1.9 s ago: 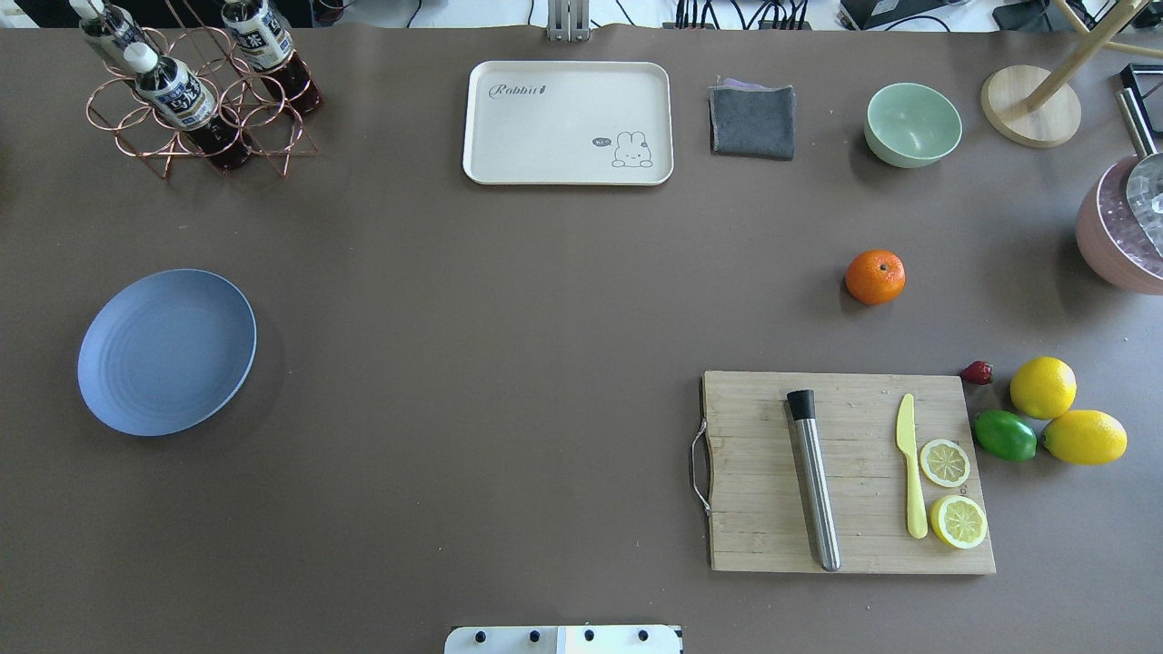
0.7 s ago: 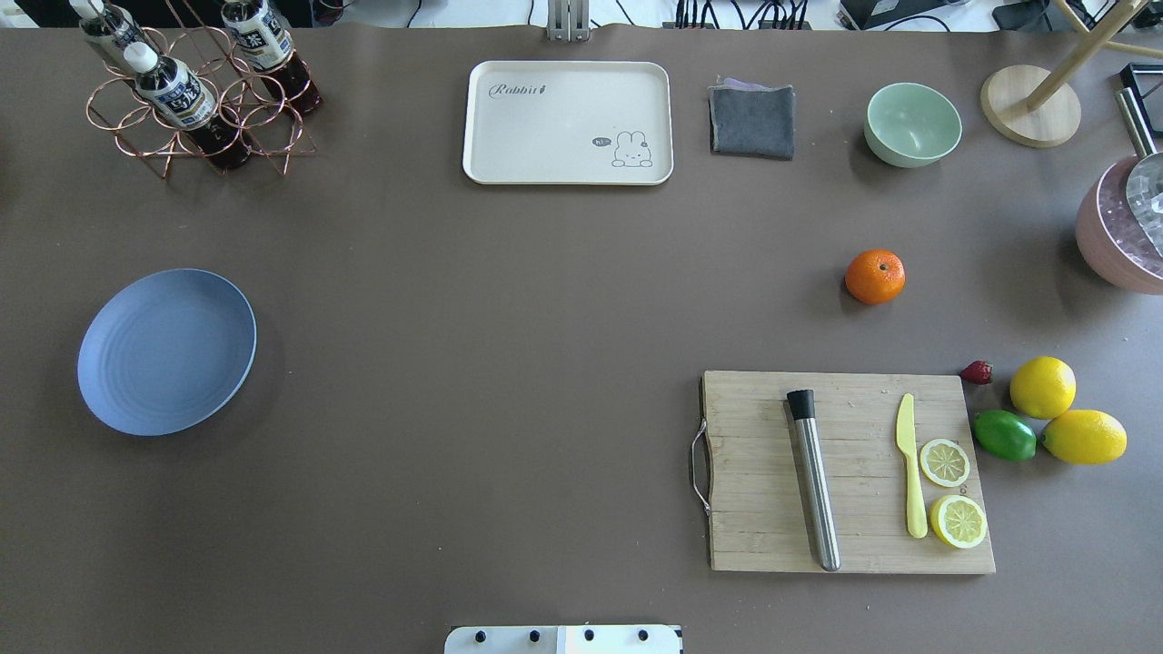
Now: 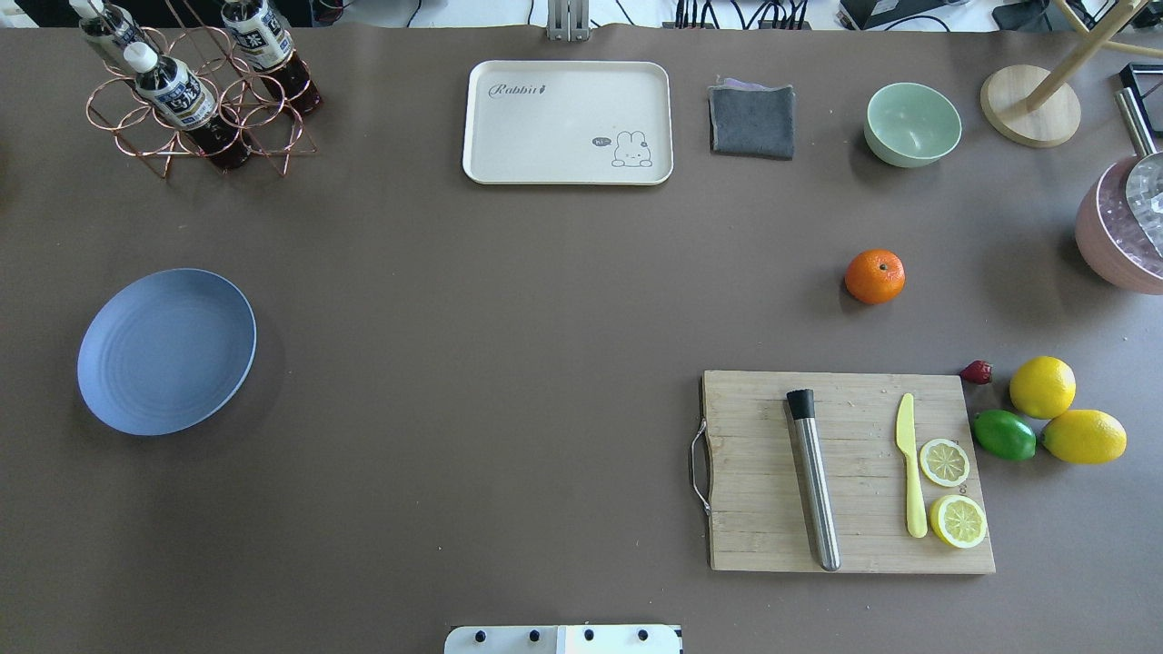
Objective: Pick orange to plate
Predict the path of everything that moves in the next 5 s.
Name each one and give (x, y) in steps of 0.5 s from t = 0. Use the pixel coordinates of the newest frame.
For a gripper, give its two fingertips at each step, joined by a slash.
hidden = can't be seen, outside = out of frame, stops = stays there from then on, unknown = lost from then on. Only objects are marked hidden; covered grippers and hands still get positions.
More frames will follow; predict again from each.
blue plate: (167, 352) (167, 352) (167, 353) (164, 360) (200, 337) (286, 301) (428, 304) (512, 334) (544, 368) (550, 385) (551, 392)
orange: (876, 276) (876, 276) (876, 276) (876, 276) (876, 276) (876, 276) (876, 276) (876, 276) (873, 276) (865, 265) (817, 259)
robot's left gripper: outside (27, 340)/(83, 347) (58, 343)/(98, 349) (84, 347)/(93, 349) (115, 340)/(117, 340) (201, 304)/(203, 303) (343, 308)/(345, 308) (421, 351)/(423, 350) (456, 380)/(458, 379) (462, 396)/(464, 396) (458, 406)/(479, 401)
robot's right gripper: outside (1147, 221)/outside (1138, 222)/outside (1133, 223)/outside (1115, 209)/outside (986, 221)/(1049, 214) (886, 265)/(944, 256) (854, 281)/(906, 269) (841, 280)/(889, 268) (836, 274)/(883, 263) (802, 249)/(852, 239)

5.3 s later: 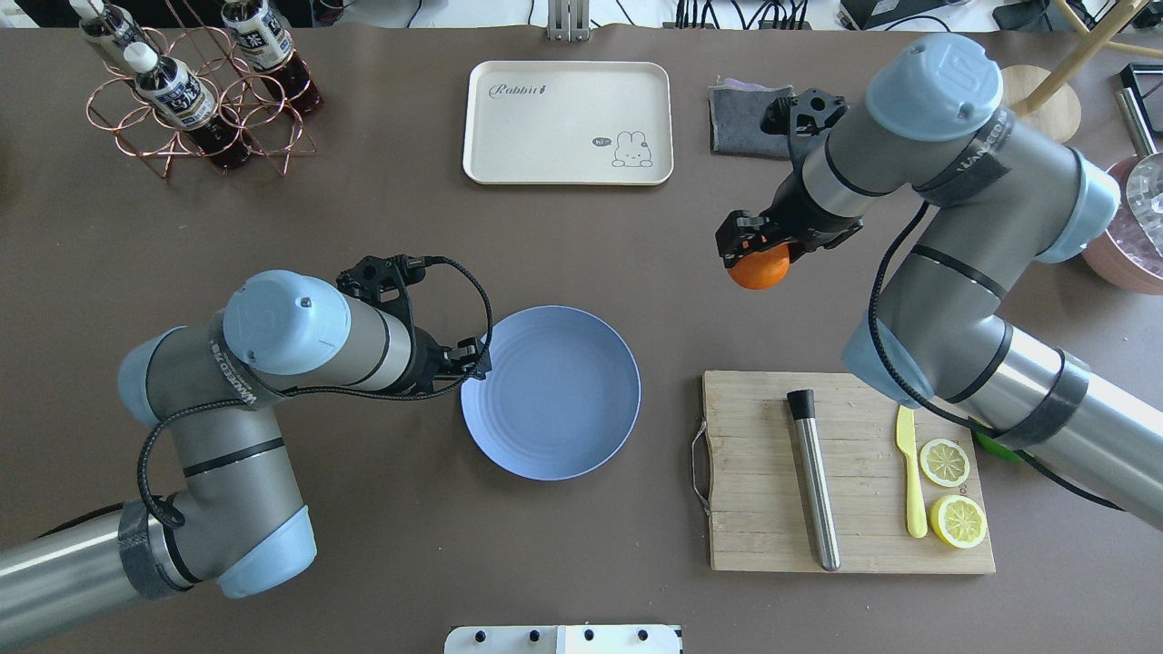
orange: (758, 260) (656, 312) (564, 385) (556, 400) stops
robot's left gripper: (430, 380)/(478, 369) (303, 281)/(354, 276) (175, 238)/(236, 239) (159, 239)/(224, 239) (158, 239)/(224, 240) (99, 223)/(167, 225) outside outside outside outside outside
robot's right gripper: (725, 262)/(779, 257) (600, 328)/(657, 327) (533, 384)/(590, 382) (528, 399)/(583, 396) (521, 392)/(590, 387) (586, 309)/(658, 306) (845, 192)/(918, 181) (1114, 173)/outside outside outside outside

